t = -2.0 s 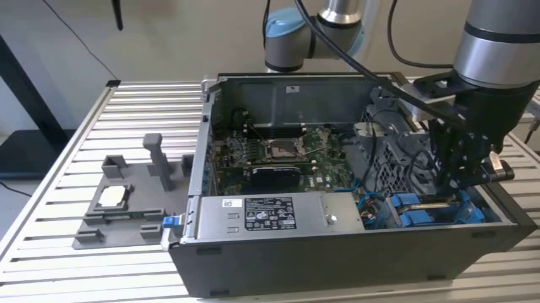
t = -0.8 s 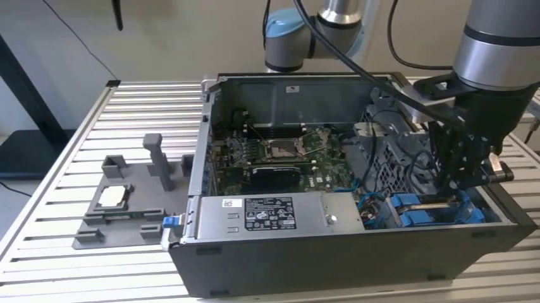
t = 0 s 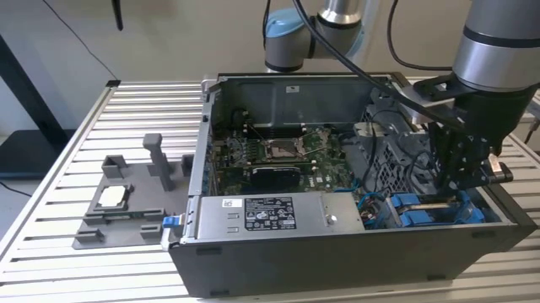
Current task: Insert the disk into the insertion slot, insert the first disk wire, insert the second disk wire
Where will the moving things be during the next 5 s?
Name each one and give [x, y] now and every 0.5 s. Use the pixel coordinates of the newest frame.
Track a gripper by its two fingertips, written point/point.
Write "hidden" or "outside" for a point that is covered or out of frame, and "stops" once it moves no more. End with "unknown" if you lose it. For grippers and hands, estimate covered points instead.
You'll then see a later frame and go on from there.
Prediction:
gripper: [442, 187]/[445, 192] [441, 188]/[445, 193] [441, 188]/[444, 193] [439, 186]/[446, 195] [442, 182]/[449, 190] [447, 176]/[454, 185] [451, 171]/[458, 179] [455, 165]/[462, 174] stops

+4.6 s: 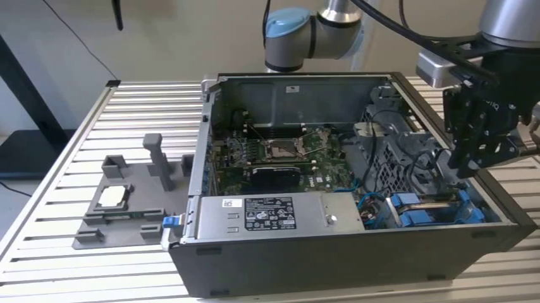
gripper: [456, 165]/[464, 174] [457, 165]/[465, 174] [457, 166]/[465, 174] [457, 166]/[464, 175] [456, 166]/[463, 174] [455, 164]/[462, 172] [455, 160]/[461, 168] [452, 155]/[459, 163] [452, 149]/[458, 157] [457, 145]/[464, 153] [461, 144]/[468, 152]

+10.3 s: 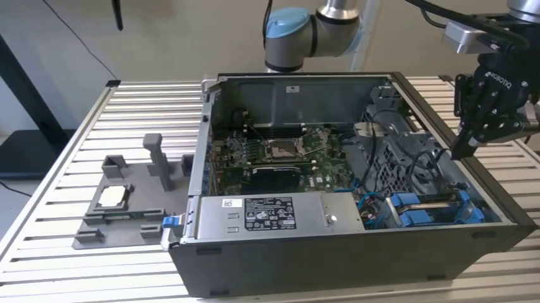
black disk wire with connector: [440, 159] [440, 159] [439, 159] [436, 158] [434, 157] [430, 156] [426, 156] [423, 156] [419, 156] [417, 156] [415, 157]
gripper: [458, 150]/[461, 153] [458, 150]/[460, 153] [456, 150]/[458, 153] [452, 149]/[455, 152] [450, 147]/[452, 150] [446, 146]/[448, 149] [441, 146]/[443, 149] [437, 146]/[439, 149] [432, 146]/[435, 149] [428, 146]/[430, 149] [426, 147]/[428, 150]

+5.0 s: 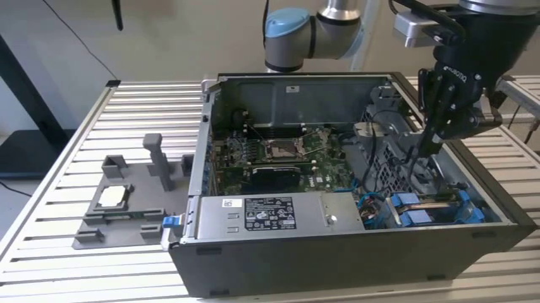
black disk wire with connector: [415, 157] [416, 158] [417, 160] [419, 162] [420, 163] [420, 164] [421, 165] [421, 165] stops
gripper: [426, 147]/[428, 150] [427, 150]/[429, 152] [429, 152]/[431, 155] [431, 156]/[434, 159] [434, 159]/[437, 163] [435, 160]/[437, 163] [434, 159]/[437, 162] [433, 159]/[435, 163] [434, 163]/[437, 167] [436, 167]/[439, 171] [438, 171]/[441, 175]

